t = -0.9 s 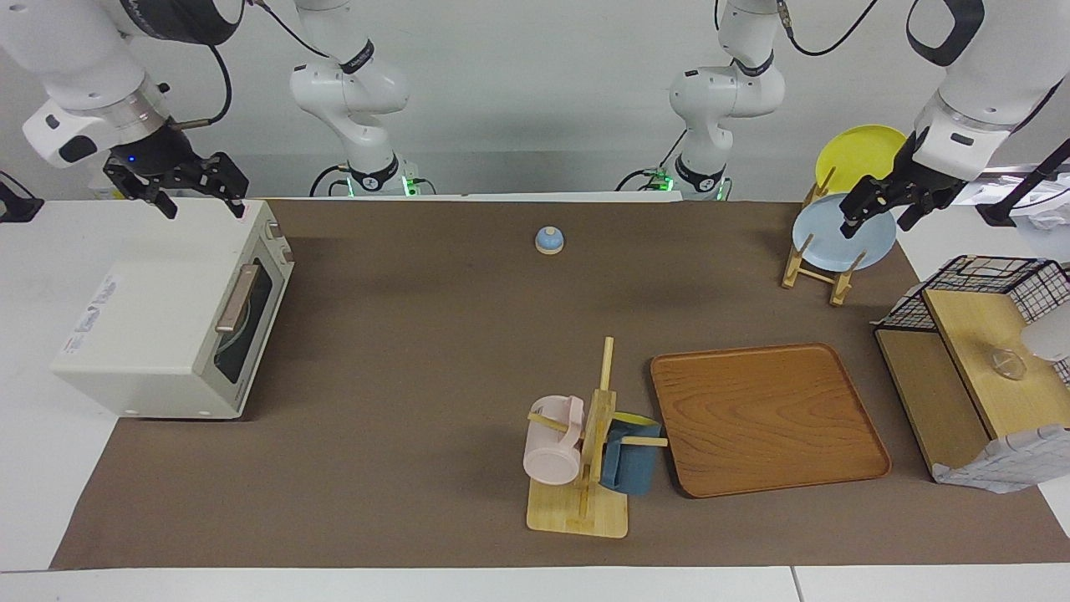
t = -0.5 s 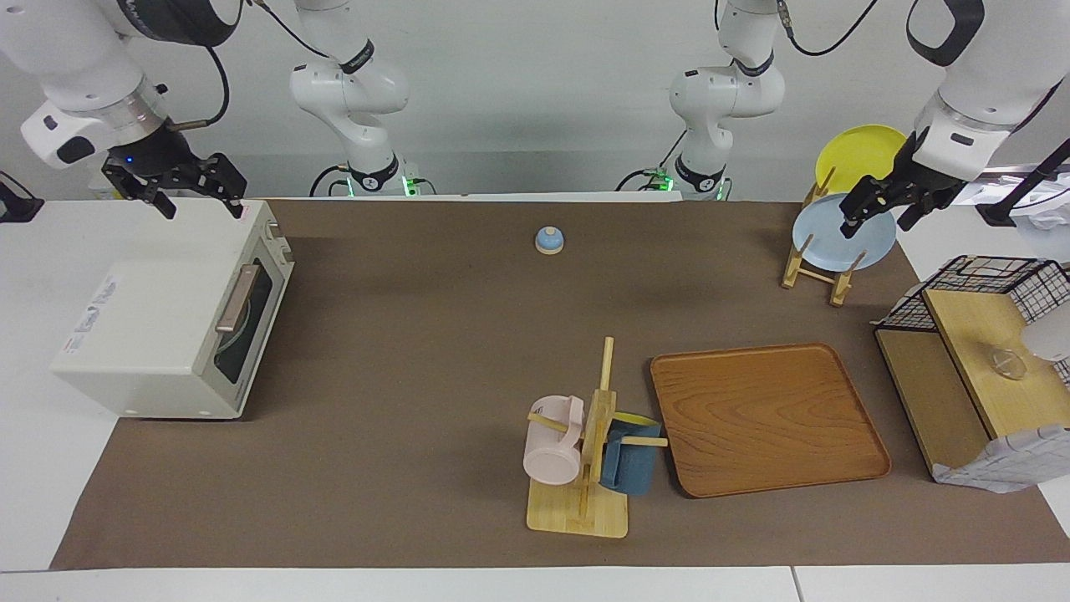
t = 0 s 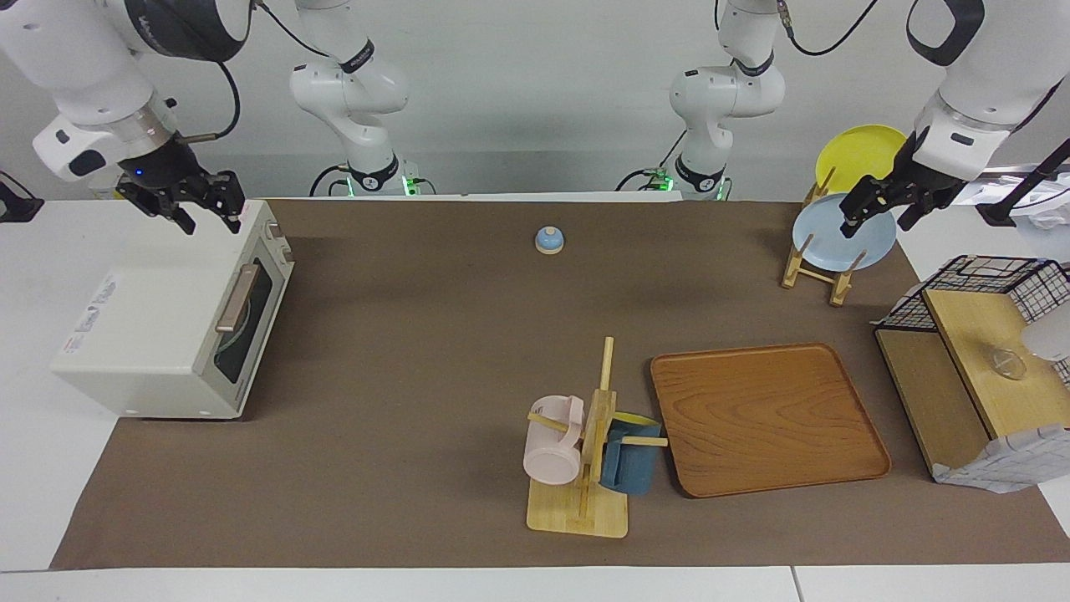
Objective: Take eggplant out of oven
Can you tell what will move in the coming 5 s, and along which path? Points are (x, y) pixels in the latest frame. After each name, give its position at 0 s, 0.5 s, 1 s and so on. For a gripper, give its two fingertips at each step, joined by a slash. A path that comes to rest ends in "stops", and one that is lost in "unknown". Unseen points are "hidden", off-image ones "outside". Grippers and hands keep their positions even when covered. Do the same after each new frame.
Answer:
toaster oven door: (249, 318) (249, 318) (250, 318) (282, 330) (301, 343) stops
pale green plate: hidden hidden hidden (226, 325) (237, 328) (249, 329) (249, 329) (251, 331) (310, 332) (479, 313) (528, 329)
dark eggplant: hidden hidden hidden hidden (229, 328) (234, 333) (236, 333) (238, 334) (301, 336) (467, 313) (518, 331)
robot's left gripper: (850, 233)/(905, 225) (850, 233)/(905, 225) (850, 233)/(905, 225) (850, 233)/(905, 225) (850, 233)/(905, 225) (850, 233)/(905, 225) (850, 233)/(905, 225) (850, 233)/(905, 225) (850, 233)/(905, 225) (850, 233)/(905, 225) (824, 257)/(877, 250)
robot's right gripper: (196, 229)/(239, 229) (238, 285)/(239, 285) (246, 292)/(246, 292) (323, 336)/(323, 336) (350, 364)/(351, 364) (313, 328)/(332, 330) (284, 322)/(313, 327) (289, 329)/(304, 331) (358, 316)/(360, 316) (549, 318)/(550, 318) (584, 344)/(601, 350)

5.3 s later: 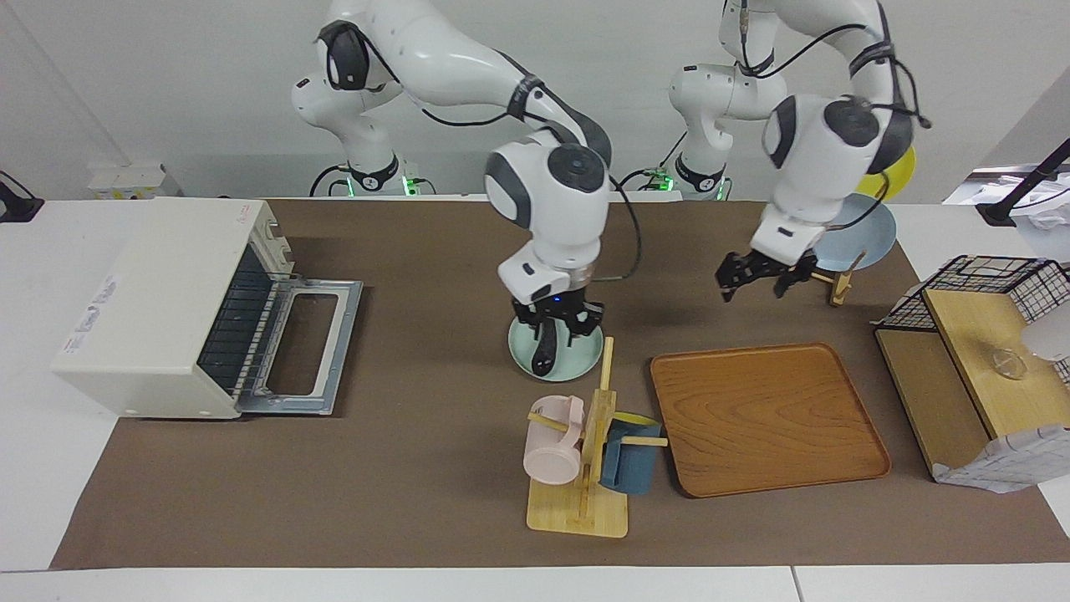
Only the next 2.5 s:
toaster oven door: (303, 346) (303, 346) (302, 346) (294, 341) (260, 321) (250, 318)
dark eggplant: (545, 341) (546, 341) (550, 341) (573, 346) (703, 374) (763, 417)
robot's left gripper: (728, 298)/(777, 293) (550, 327)/(593, 324) (548, 342)/(563, 340) (550, 340)/(563, 338) (696, 370)/(710, 367) (764, 416)/(780, 413)
robot's right gripper: (531, 333)/(561, 340) (391, 357)/(392, 357) (363, 356)/(364, 356) (348, 351)/(348, 351) (277, 314)/(279, 314) (213, 265)/(254, 264)

